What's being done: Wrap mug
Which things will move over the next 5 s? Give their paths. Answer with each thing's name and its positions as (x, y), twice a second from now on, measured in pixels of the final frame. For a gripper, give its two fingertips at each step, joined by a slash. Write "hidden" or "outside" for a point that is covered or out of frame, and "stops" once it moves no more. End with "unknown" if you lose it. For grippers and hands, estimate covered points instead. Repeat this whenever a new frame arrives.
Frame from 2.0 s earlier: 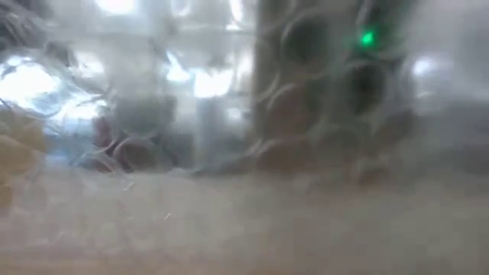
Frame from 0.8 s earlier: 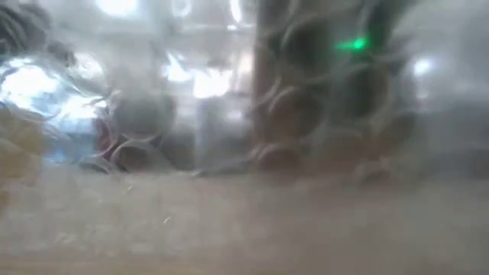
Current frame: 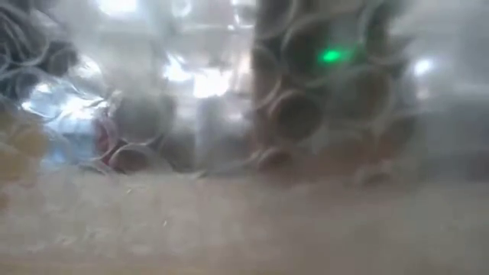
yellow mug: (12, 157) (14, 157) (16, 157) (18, 156) (29, 151) (60, 141) (95, 135) (133, 131) (158, 133) (162, 141) (163, 143)
left gripper: (2, 130)/(18, 127) (3, 136)/(21, 131) (4, 138)/(24, 133) (5, 141)/(25, 135) (12, 146)/(33, 138) (34, 144)/(57, 134) (69, 136)/(92, 127) (111, 126)/(133, 119) (140, 133)/(160, 126) (143, 140)/(166, 132) (112, 108)/(142, 100)
right gripper: (283, 136)/(302, 139) (284, 137)/(302, 141) (293, 137)/(309, 141) (295, 141)/(310, 144) (287, 158)/(302, 160) (281, 159)/(296, 161) (285, 147)/(300, 148) (288, 169)/(302, 170) (290, 184)/(303, 185) (295, 183)/(309, 185) (329, 174)/(373, 198)

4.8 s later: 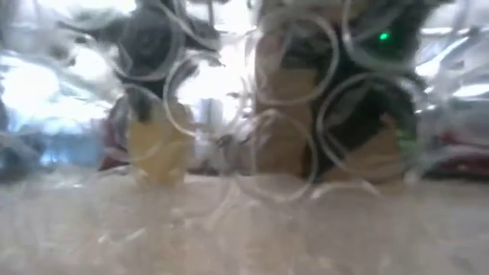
bubble wrap sheet: (244, 137) (244, 137) (244, 134) (237, 118) (215, 102) (222, 104) (228, 104) (231, 102) (229, 102) (207, 112) (179, 130)
left gripper: (141, 122)/(167, 118) (72, 86)/(109, 79) (29, 58)/(69, 65) (32, 50)/(65, 62) (13, 52)/(50, 53) (113, 33)/(128, 32) (141, 27)/(150, 26) (144, 25)/(152, 23) (147, 27)/(155, 24) (144, 43)/(150, 40) (121, 77)/(127, 73)
right gripper: (301, 179)/(318, 182) (356, 156)/(417, 212) (352, 106)/(371, 206) (328, 95)/(353, 168) (301, 69)/(319, 85) (290, 77)/(302, 82) (290, 63)/(304, 69) (293, 43)/(309, 50) (294, 27)/(313, 34) outside (217, 39)/(222, 66)

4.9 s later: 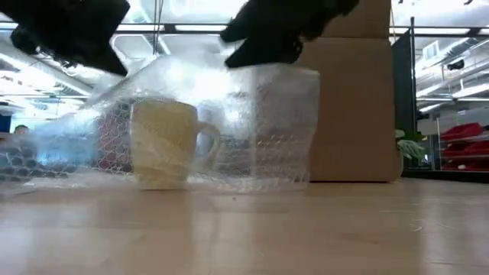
yellow mug: (165, 143) (164, 143) (162, 144) (160, 144) (160, 144) (161, 145) (165, 145) (170, 145) (175, 144) (215, 141) (210, 142)
bubble wrap sheet: (180, 130) (176, 132) (172, 134) (168, 136) (147, 141) (144, 143) (144, 144) (150, 144) (157, 144) (176, 137) (178, 138)
left gripper: (122, 76)/(128, 73) (118, 77)/(123, 74) (114, 78)/(119, 74) (109, 79)/(115, 75) (83, 104)/(91, 101) (63, 113)/(72, 110) (71, 117)/(81, 114) (79, 137)/(89, 134) (87, 157)/(97, 154) (193, 133)/(205, 125) (142, 131)/(155, 125)
right gripper: (221, 37)/(225, 65) (202, 49)/(209, 70) (184, 62)/(192, 75) (166, 74)/(175, 79) (164, 81)/(171, 86) (160, 98)/(171, 103) (166, 114)/(184, 119) (172, 117)/(189, 121) (177, 119)/(194, 124) (206, 113)/(222, 119) (205, 117)/(223, 121)

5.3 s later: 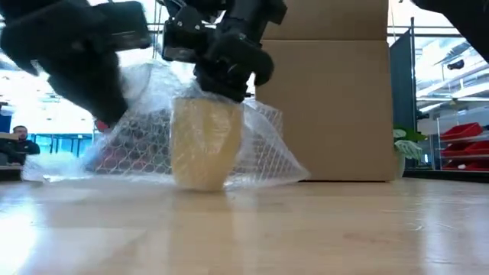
yellow mug: (206, 144) (225, 143) (243, 141) (258, 140) (260, 140) (262, 140) (262, 139) (262, 138) (272, 136) (284, 134) (296, 132)
bubble wrap sheet: (180, 139) (197, 140) (215, 141) (230, 141) (231, 137) (233, 134) (233, 131) (233, 129) (245, 129) (261, 129) (276, 130)
left gripper: (112, 130)/(125, 125) (124, 145)/(135, 140) (136, 159)/(146, 155) (143, 172)/(150, 168) (126, 178)/(135, 174) (110, 183)/(119, 180) stops
right gripper: (205, 119)/(223, 122) (220, 115)/(239, 117) (236, 112)/(255, 112) (248, 108)/(267, 108) (248, 104)/(267, 105) (248, 101)/(267, 102) (246, 97)/(265, 100) (243, 94)/(262, 97) (245, 93)/(263, 95) (248, 93)/(266, 94) (250, 93)/(268, 93)

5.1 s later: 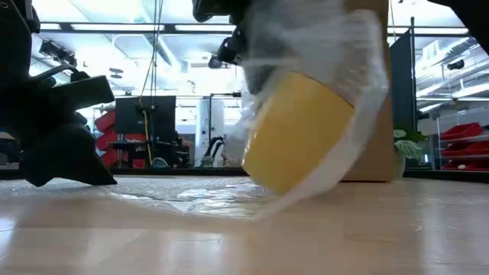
yellow mug: (298, 131) (304, 138) (310, 146) (314, 151) (307, 150) (300, 140) (320, 125) (338, 127) (354, 132) (363, 135) (362, 135)
bubble wrap sheet: (279, 130) (288, 137) (298, 144) (306, 150) (306, 153) (290, 134) (290, 133) (306, 141) (325, 151) (336, 157) (336, 157)
left gripper: (110, 185)/(118, 183) (122, 161)/(130, 158) (134, 137)/(143, 133) (164, 122)/(174, 118) (266, 147)/(278, 141) (271, 159)/(283, 153) (218, 160)/(234, 156) (245, 114)/(260, 108) (295, 58)/(308, 48) (328, 34)/(338, 21) (335, 59)/(344, 43)
right gripper: (251, 93)/(269, 93) (294, 101)/(312, 101) (338, 108)/(355, 110) (371, 116)/(388, 117) (359, 121)/(377, 122) (321, 91)/(341, 93) (316, 79)/(337, 80) (335, 77)/(355, 78) (357, 77)/(377, 78) (371, 76)/(390, 78) (371, 75)/(390, 77)

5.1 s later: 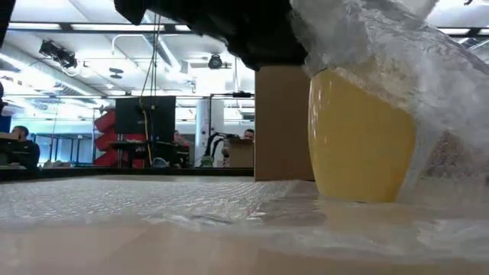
bubble wrap sheet: (336, 157) (336, 155) (332, 150) (330, 148) (335, 155) (336, 157) (336, 157) (336, 159) (335, 160) stops
left gripper: (336, 64)/(345, 47) (338, 81)/(348, 68) (330, 83)/(339, 71) (325, 82)/(334, 72) (334, 75)/(342, 64) (336, 70)/(344, 60) (336, 75)/(344, 64) (332, 38)/(342, 24) (339, 78)/(350, 65) (339, 87)/(351, 74) (338, 88)/(349, 76)
right gripper: (371, 75)/(390, 76) (369, 76)/(388, 77) (363, 74)/(382, 75) (361, 68)/(379, 68) (369, 57)/(388, 58) (367, 44)/(390, 46) (367, 47)/(390, 49) (374, 60)/(396, 63) (362, 60)/(383, 61) (360, 45)/(379, 45) (364, 30)/(380, 29)

